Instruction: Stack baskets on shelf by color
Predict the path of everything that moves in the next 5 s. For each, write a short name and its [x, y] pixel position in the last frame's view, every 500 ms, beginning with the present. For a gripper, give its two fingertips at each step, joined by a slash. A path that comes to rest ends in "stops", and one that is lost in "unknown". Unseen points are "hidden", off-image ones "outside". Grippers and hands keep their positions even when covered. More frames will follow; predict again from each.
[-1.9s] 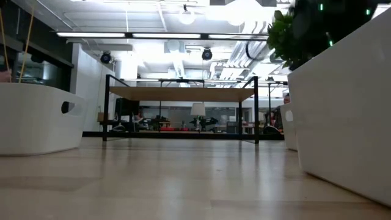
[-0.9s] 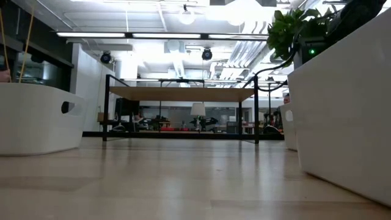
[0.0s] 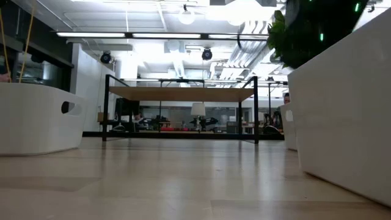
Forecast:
right gripper: [309, 95]/[324, 95] [348, 98]/[364, 98] outside outside outside outside outside outside [301, 71]/[306, 76] [262, 75]/[266, 79] [196, 80]/[200, 85]

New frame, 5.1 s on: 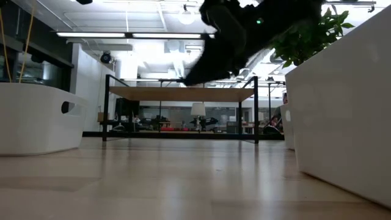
right gripper: [183, 81]/[186, 86] [182, 23]/[184, 33] [184, 19]/[186, 30] [189, 17]/[190, 28] [242, 8]/[243, 15] [266, 6]/[267, 10] [263, 10]/[263, 13] [259, 13]/[259, 16] [258, 16]/[258, 20] [258, 18]/[258, 22] [257, 20]/[257, 23]

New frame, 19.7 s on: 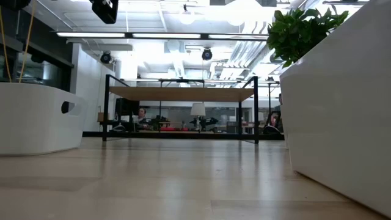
right gripper: outside outside outside outside [298, 29]/[302, 38] [266, 12]/[268, 17] [241, 6]/[240, 14] [238, 10]/[236, 22] [239, 11]/[235, 23] [239, 12]/[235, 22] [239, 12]/[236, 20]

